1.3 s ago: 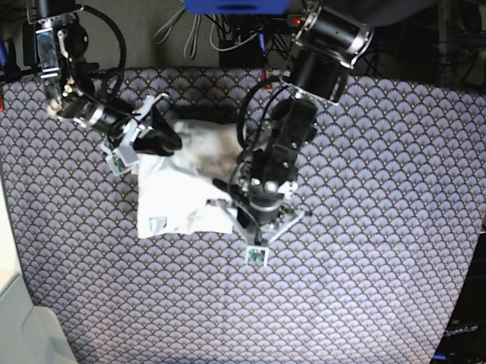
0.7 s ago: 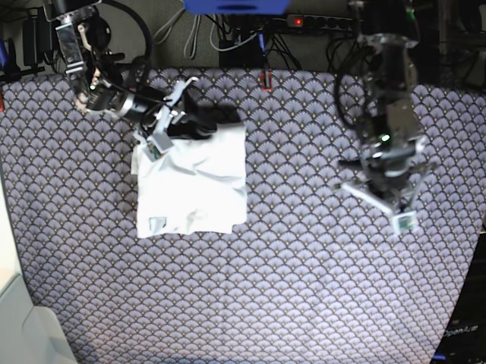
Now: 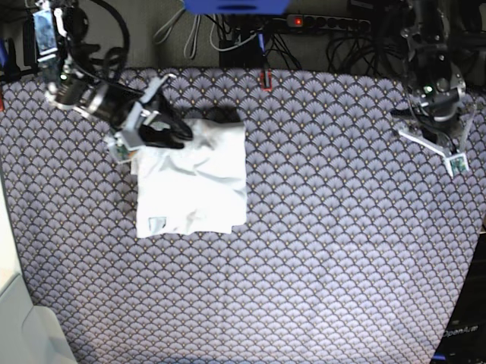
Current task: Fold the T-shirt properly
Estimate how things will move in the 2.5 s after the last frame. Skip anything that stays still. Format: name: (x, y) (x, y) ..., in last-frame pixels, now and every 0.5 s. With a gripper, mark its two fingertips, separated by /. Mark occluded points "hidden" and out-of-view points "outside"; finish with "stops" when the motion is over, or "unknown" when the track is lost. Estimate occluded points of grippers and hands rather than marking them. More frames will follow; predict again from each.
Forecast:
robot's left gripper: (441, 144)/(440, 144) (429, 96)/(429, 96) (392, 27)/(391, 27) outside outside (328, 24)/(328, 24)
robot's right gripper: (192, 134)/(186, 141) (97, 86)/(96, 86) (95, 24)/(94, 24) outside outside (125, 5)/(124, 5)

